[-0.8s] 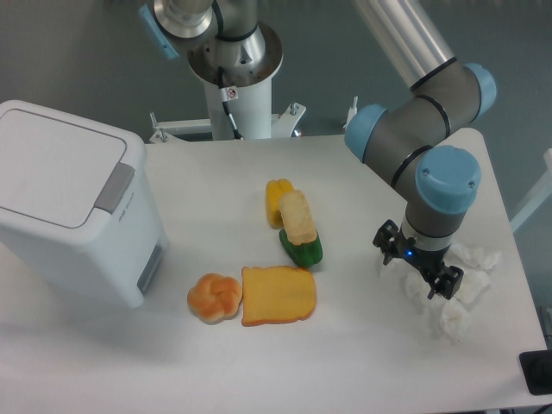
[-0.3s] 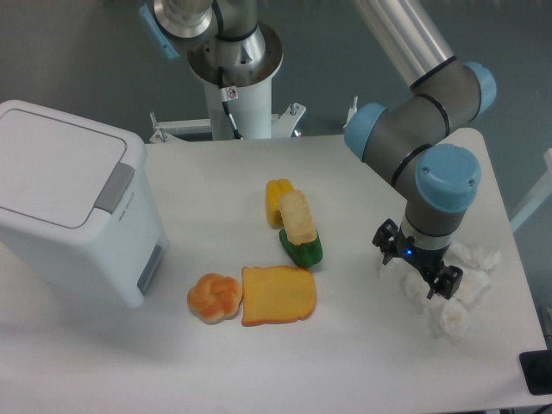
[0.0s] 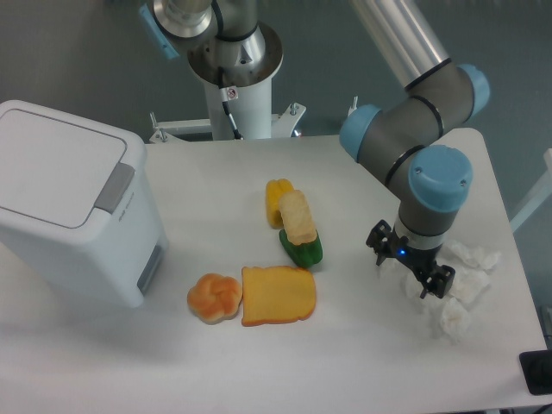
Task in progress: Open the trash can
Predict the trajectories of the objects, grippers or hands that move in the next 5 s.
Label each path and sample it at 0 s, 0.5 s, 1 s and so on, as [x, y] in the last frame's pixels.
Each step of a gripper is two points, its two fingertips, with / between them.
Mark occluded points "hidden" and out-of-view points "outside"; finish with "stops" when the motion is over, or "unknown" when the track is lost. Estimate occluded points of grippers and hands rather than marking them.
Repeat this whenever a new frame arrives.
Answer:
gripper: [424, 292]/[384, 260] [392, 272]/[347, 246] [327, 259]/[274, 236] [228, 242]/[168, 216] [208, 230]/[142, 207] [189, 218]/[126, 195] [188, 217]/[127, 195] [186, 218]/[126, 196] [181, 216]/[120, 195] stops

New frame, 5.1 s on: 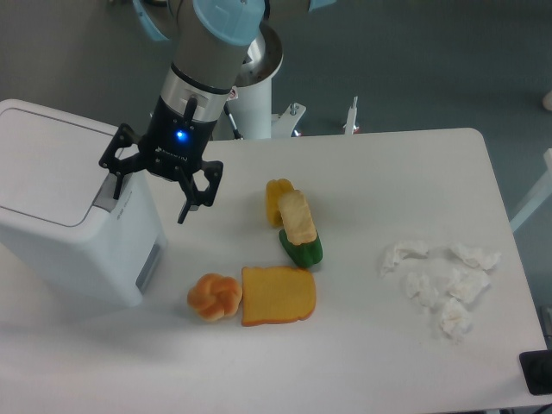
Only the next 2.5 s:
gripper: [180, 218]/[120, 197] [180, 219]/[120, 198] [180, 217]/[120, 196] [203, 219]/[138, 198] [308, 252]/[253, 231] [367, 274]/[320, 248]

